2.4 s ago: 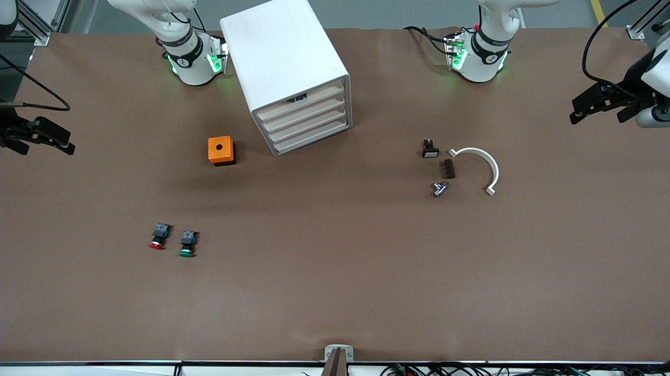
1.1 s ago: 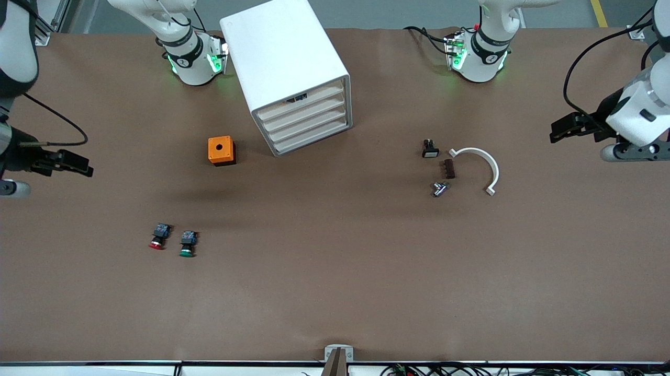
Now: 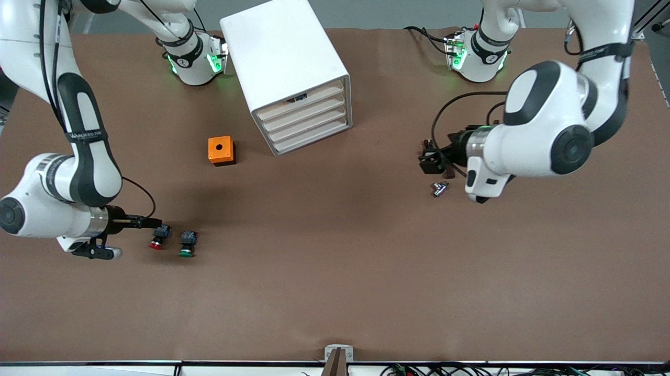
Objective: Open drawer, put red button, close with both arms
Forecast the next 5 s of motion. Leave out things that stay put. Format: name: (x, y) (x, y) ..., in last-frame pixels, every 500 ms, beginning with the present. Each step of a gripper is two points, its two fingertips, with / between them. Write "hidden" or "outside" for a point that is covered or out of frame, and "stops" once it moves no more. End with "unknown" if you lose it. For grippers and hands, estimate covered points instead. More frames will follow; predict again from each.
red push button: (160, 236) (160, 236) (160, 236) (160, 236) (162, 237) (164, 232) (162, 218) (162, 204) (170, 187) (191, 171) (222, 159)
white drawer: (288, 77) (288, 77) (288, 77) (288, 77) (288, 77) (288, 77) (288, 77) (289, 79) (294, 91) (300, 104) (305, 115)
robot's left gripper: (421, 160)/(447, 139) (374, 161)/(390, 132) (354, 157)/(360, 130) (343, 146)/(344, 125) (333, 130)/(334, 115) (327, 111)/(328, 102) (325, 103)/(325, 97) (324, 100)/(324, 97) (326, 105)/(326, 102) (334, 122)/(334, 120) (340, 135)/(340, 132)
robot's right gripper: (133, 220)/(159, 223) (145, 222)/(169, 226) (149, 223)/(172, 227) (159, 225)/(170, 227) (160, 226)/(170, 227) (167, 221)/(177, 222) (164, 209)/(175, 212) (163, 185)/(175, 191) (170, 166)/(182, 174) (194, 151)/(205, 161) (234, 139)/(244, 150)

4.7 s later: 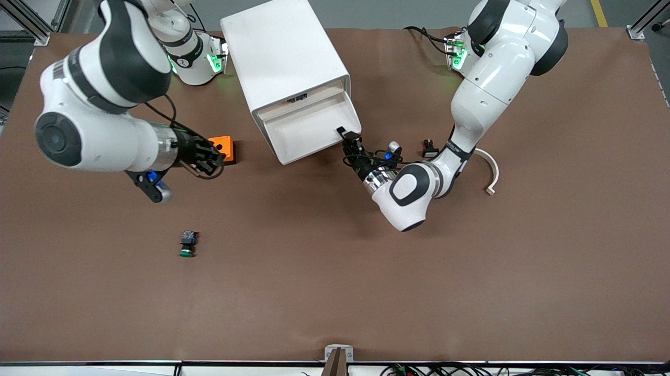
red push button: (206, 164) (236, 155) (278, 144) (307, 139) (314, 141) (314, 142) (316, 144) (316, 144) (316, 144) (316, 144) (313, 138)
robot's left gripper: (338, 130)/(338, 128) (340, 136)/(340, 133) (342, 142)/(342, 134) (344, 159)/(349, 138) (345, 170)/(358, 145) (348, 170)/(370, 148) (342, 185)/(366, 165) (340, 193)/(366, 176) (329, 190)/(355, 175) (319, 176)/(346, 163) (310, 161)/(337, 149)
robot's right gripper: (212, 145)/(222, 156) (247, 140)/(256, 151) (290, 132)/(298, 143) (318, 128)/(324, 138) (324, 132)/(329, 142) (324, 132)/(330, 142) (320, 127)/(331, 147) (285, 127)/(302, 153) (210, 147)/(234, 170) (151, 157)/(179, 174) (64, 146)/(102, 154)

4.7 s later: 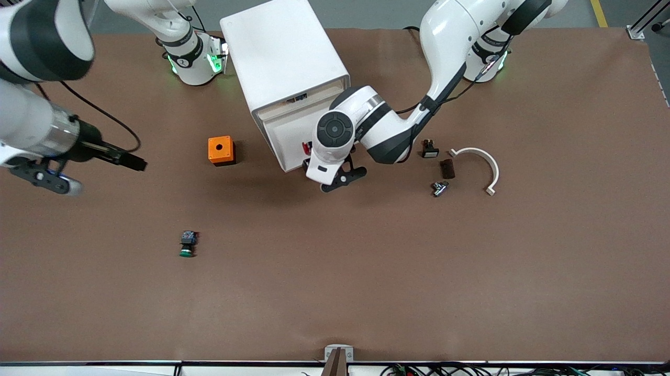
red push button: (316, 144) (311, 133) (307, 124) (302, 116) (299, 111) stops
white drawer: (308, 119) (302, 108) (298, 99) (292, 86) (288, 77) stops
robot's left gripper: (314, 167)/(340, 155) (308, 156)/(334, 144) (303, 147)/(328, 134) (295, 133)/(320, 121) (293, 129)/(318, 116) (292, 128)/(317, 114) (297, 144)/(321, 129) (359, 183)/(388, 166) (471, 166)/(506, 155) (532, 159)/(569, 155) (558, 150)/(595, 149)
robot's right gripper: (111, 153)/(143, 166) (37, 140)/(77, 146) (16, 142)/(62, 147) (17, 145)/(63, 148) (10, 128)/(57, 131) (10, 141)/(57, 143) (15, 140)/(61, 142) (18, 139)/(63, 141) stops

